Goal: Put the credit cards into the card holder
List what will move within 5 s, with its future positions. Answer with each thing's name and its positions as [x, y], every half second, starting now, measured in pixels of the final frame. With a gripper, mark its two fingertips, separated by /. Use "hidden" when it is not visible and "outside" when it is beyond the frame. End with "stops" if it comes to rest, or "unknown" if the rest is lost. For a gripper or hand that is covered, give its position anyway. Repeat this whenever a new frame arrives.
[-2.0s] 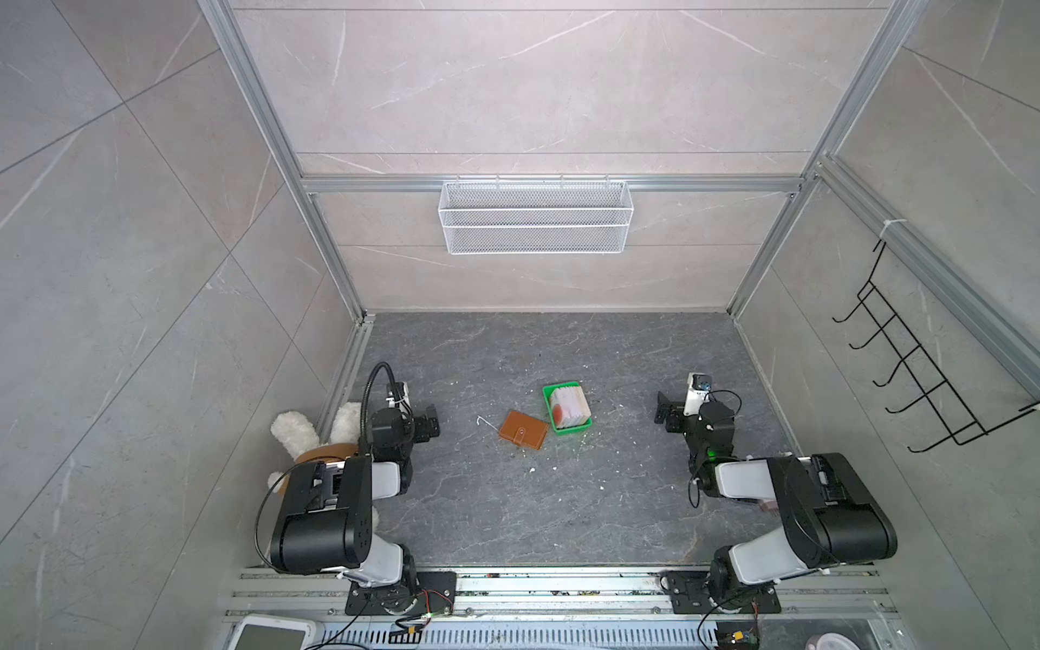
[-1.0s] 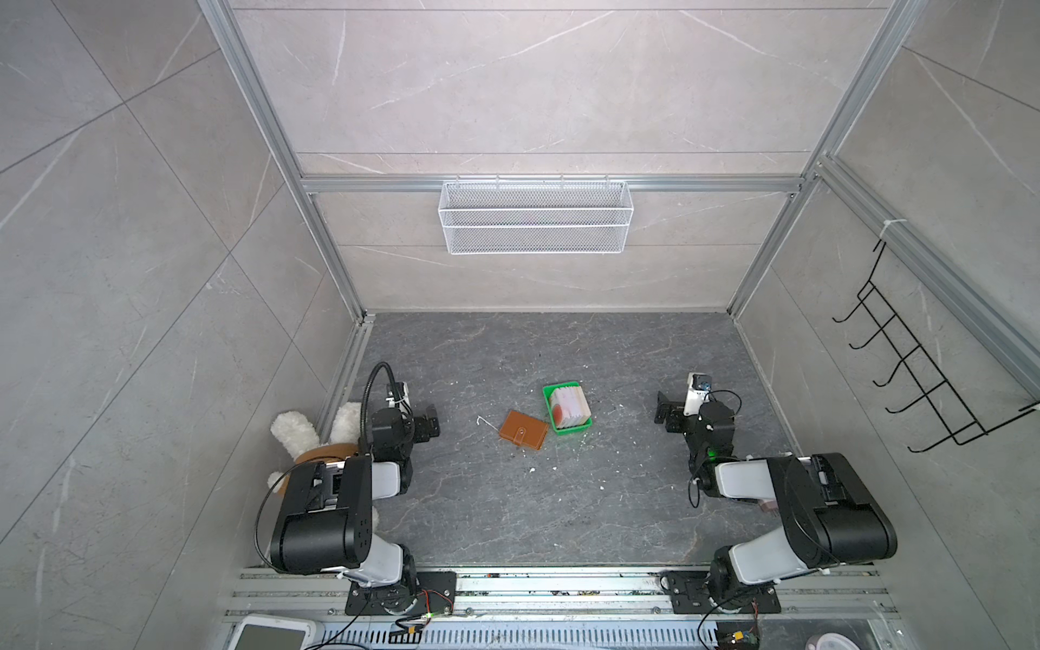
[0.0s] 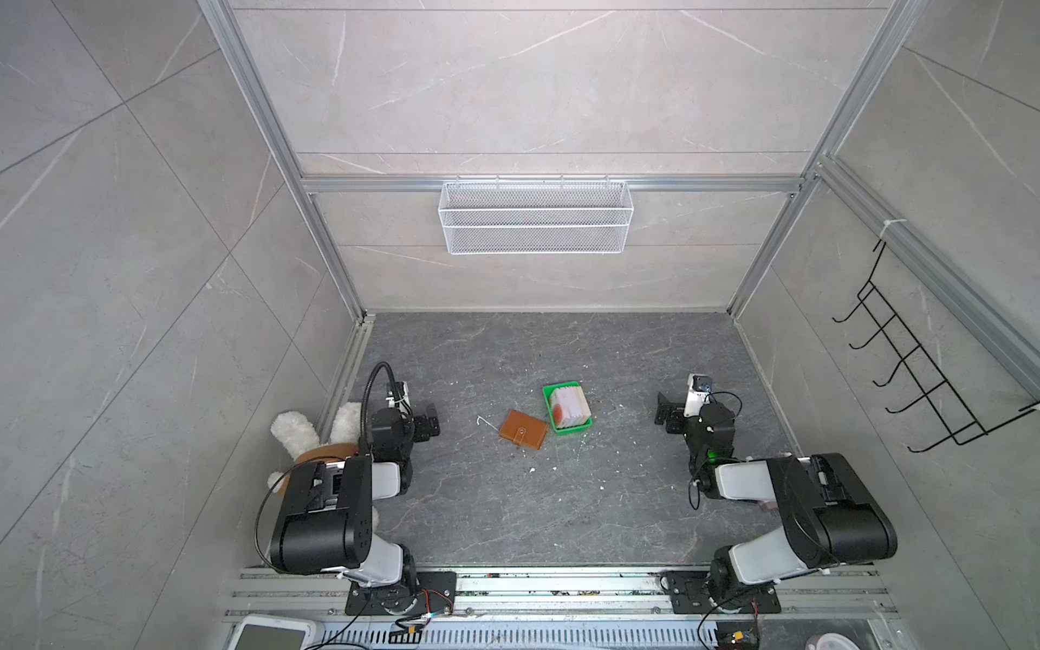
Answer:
left gripper: [436, 414]/[431, 403] [437, 409]/[432, 398] [452, 400]/[445, 383] [505, 414]/[501, 401] [513, 414]/[508, 401] [520, 414]/[515, 400] [519, 412]/[518, 397] [516, 412]/[517, 399] [515, 417]/[519, 405] [510, 437]/[515, 426] [515, 471]/[517, 453]
right gripper: [656, 409]/[660, 392] [660, 403]/[663, 385] [661, 387]/[661, 367] [656, 396]/[653, 379] [628, 434]/[621, 416] [599, 472]/[590, 452] [588, 485]/[580, 464] stops

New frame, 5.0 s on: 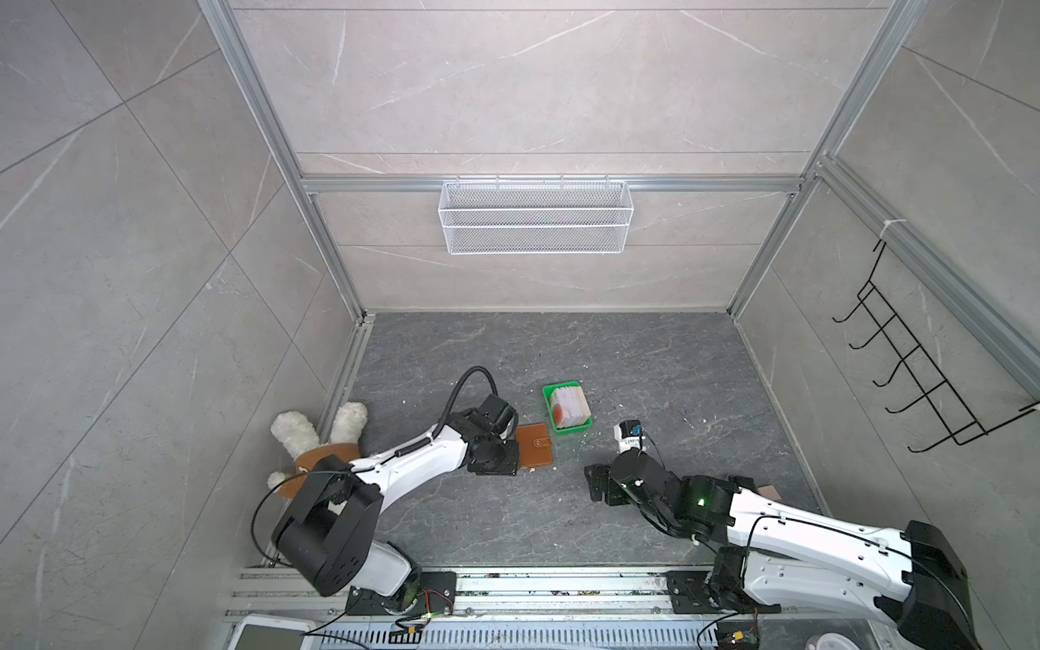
brown leather card holder: [533, 445] [535, 445] [534, 446] [533, 447] [533, 450] [532, 460] [530, 478] stops
left gripper: [515, 471]/[517, 453] [525, 452]/[525, 435] [529, 437]/[531, 424] [533, 426]/[536, 415] [533, 431]/[537, 421] [536, 444]/[541, 434] [540, 465]/[545, 455] [536, 468]/[538, 455] [532, 475]/[530, 459] [526, 470]/[524, 453] [520, 464]/[517, 448]
right gripper: [590, 491]/[585, 468] [588, 487]/[583, 465] [589, 487]/[584, 465] [590, 486]/[585, 465] [590, 488]/[587, 467] [590, 489]/[587, 468] [589, 491]/[584, 468] [581, 491]/[573, 468] [570, 491]/[563, 470] stops

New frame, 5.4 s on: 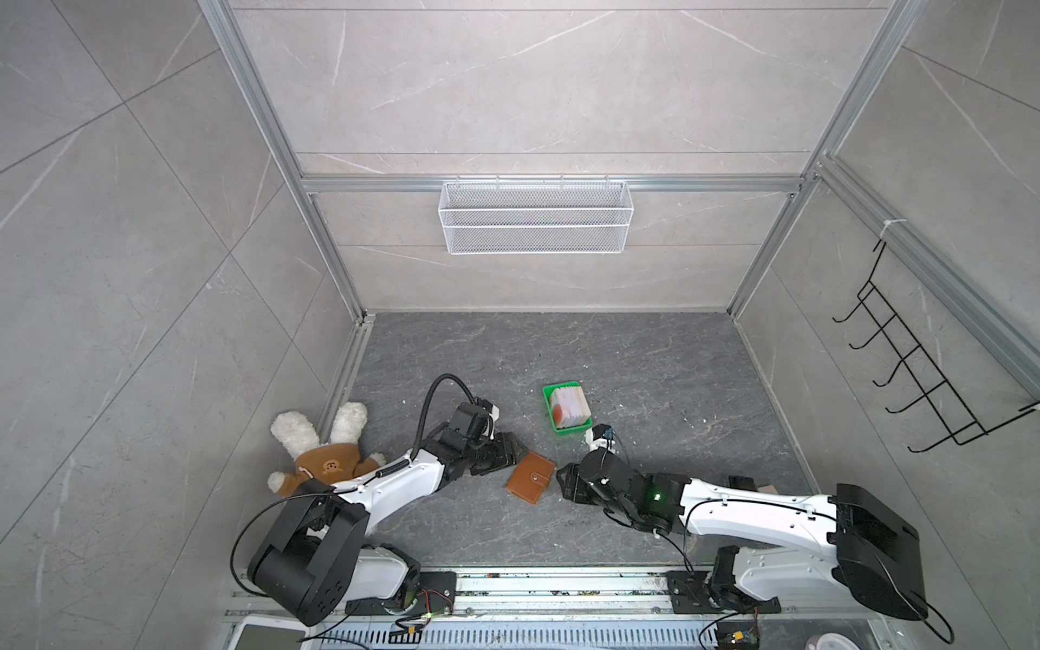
left gripper: [515, 460]/[512, 444] [518, 465]/[515, 449] [530, 471]/[524, 457] stops

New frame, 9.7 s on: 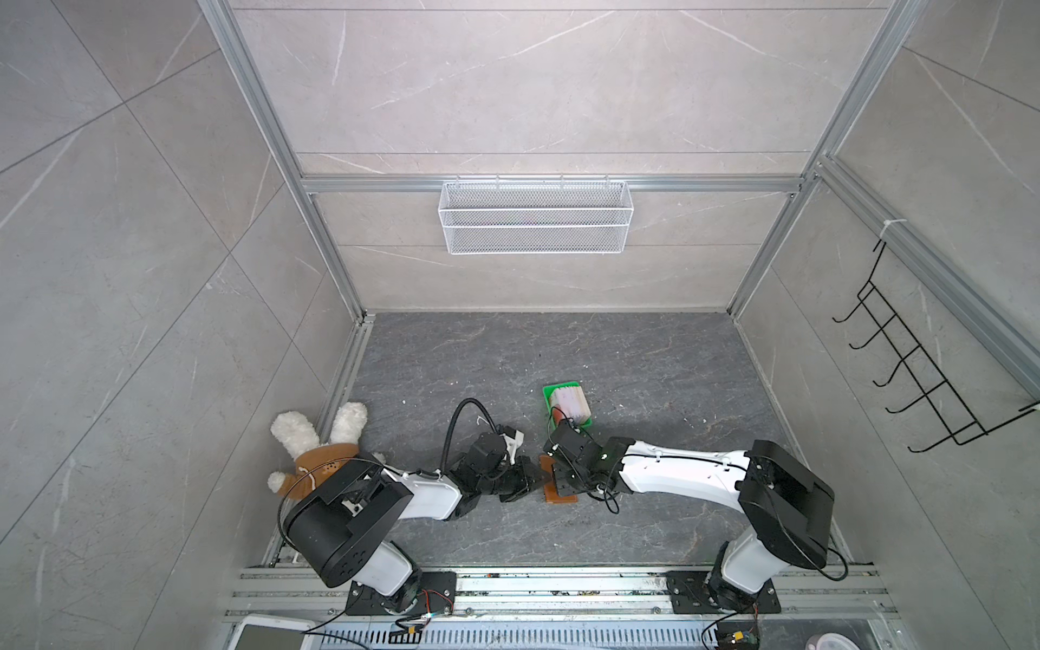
right gripper: [557, 484]/[552, 471] [561, 484]/[556, 471] [560, 484]/[555, 471] [561, 484]/[556, 471] [566, 484]/[561, 471] [571, 484]/[566, 471] [574, 485]/[569, 472] [575, 486]/[570, 473] stops

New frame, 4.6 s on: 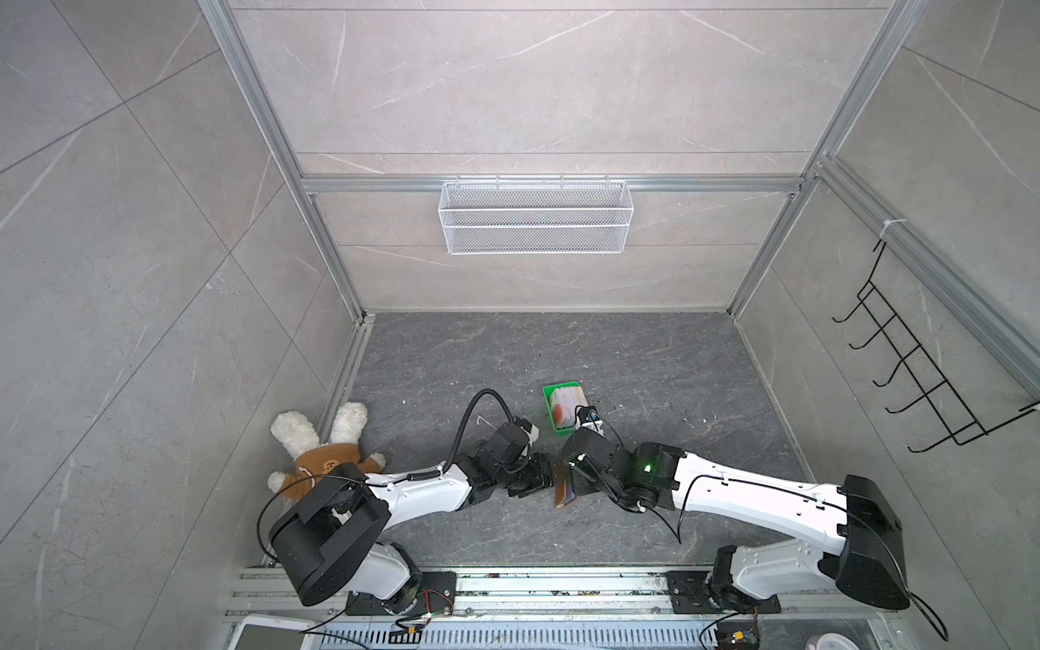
left gripper: [557, 478]/[554, 468] [555, 477]/[552, 468] [548, 479]/[545, 470] [543, 484]/[540, 475] [544, 491]/[541, 481] stops
right gripper: [577, 487]/[572, 473] [580, 492]/[575, 478] [584, 496]/[579, 481] [584, 496]/[578, 481] [582, 494]/[575, 479] [566, 490]/[561, 476] [559, 490]/[554, 477] [553, 492]/[548, 479] [550, 496]/[546, 484] [555, 497]/[551, 484] [565, 496]/[562, 484]

